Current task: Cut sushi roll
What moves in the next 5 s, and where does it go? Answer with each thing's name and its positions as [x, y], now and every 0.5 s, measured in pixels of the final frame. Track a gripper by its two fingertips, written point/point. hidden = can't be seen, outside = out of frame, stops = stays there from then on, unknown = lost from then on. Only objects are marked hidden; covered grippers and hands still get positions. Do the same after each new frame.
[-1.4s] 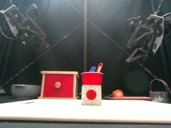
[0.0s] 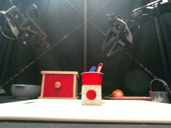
red plastic knife: [95, 80] [95, 80] [95, 80] [95, 78] [97, 69] [98, 60] [96, 50] [94, 50] [91, 53] [88, 56] [90, 67]
left gripper: [46, 38]/[49, 47] [43, 42]/[46, 50] [40, 45]/[43, 54] [38, 49]/[41, 57] [38, 50]/[41, 58] [39, 50]/[42, 58] [45, 47]/[47, 56] [54, 51]/[55, 58] [64, 58]/[64, 62] [74, 64]/[73, 65] [74, 72]/[74, 72]
right gripper: [108, 56]/[103, 49] [106, 62]/[101, 55] [104, 68]/[99, 60] [103, 70]/[98, 63] [104, 58]/[101, 55] [107, 47]/[105, 46] [113, 37]/[112, 35] [112, 37]/[111, 35] [110, 40]/[109, 38] [107, 43]/[107, 41] [112, 58]/[111, 57]

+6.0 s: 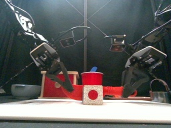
red plastic knife: [96, 92] [96, 75] [97, 76] [96, 80] [97, 75] [98, 72] [100, 73] [101, 76] [106, 60] [132, 39] [160, 53]
toy sushi roll: [93, 95] [93, 95] [94, 95] [95, 95] [96, 95] [97, 95] [97, 95] stops
left gripper: [72, 91]/[72, 90] [74, 78]/[73, 77] [74, 79]/[73, 78] [73, 83]/[73, 81] [72, 79]/[72, 77] [71, 75]/[72, 74] [72, 77]/[73, 76] [72, 80]/[73, 78] [81, 62]/[81, 62] [92, 35]/[94, 45] [90, 32]/[95, 47]
right gripper: [125, 97]/[123, 95] [125, 74]/[123, 73] [128, 75]/[126, 75] [129, 79]/[127, 78] [132, 73]/[130, 74] [136, 69]/[133, 70] [142, 70]/[138, 71] [143, 75]/[140, 76] [145, 60]/[142, 61] [162, 40]/[159, 42] outside

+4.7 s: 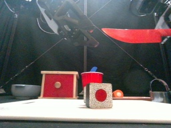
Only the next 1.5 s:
red plastic knife: [144, 35] [170, 64] [145, 83] [152, 100]
left gripper: [94, 29]/[98, 45] [88, 34]/[93, 49] [76, 30]/[84, 46] [56, 32]/[65, 48]
right gripper: [170, 38]/[169, 39] outside [170, 66]/[169, 63] outside

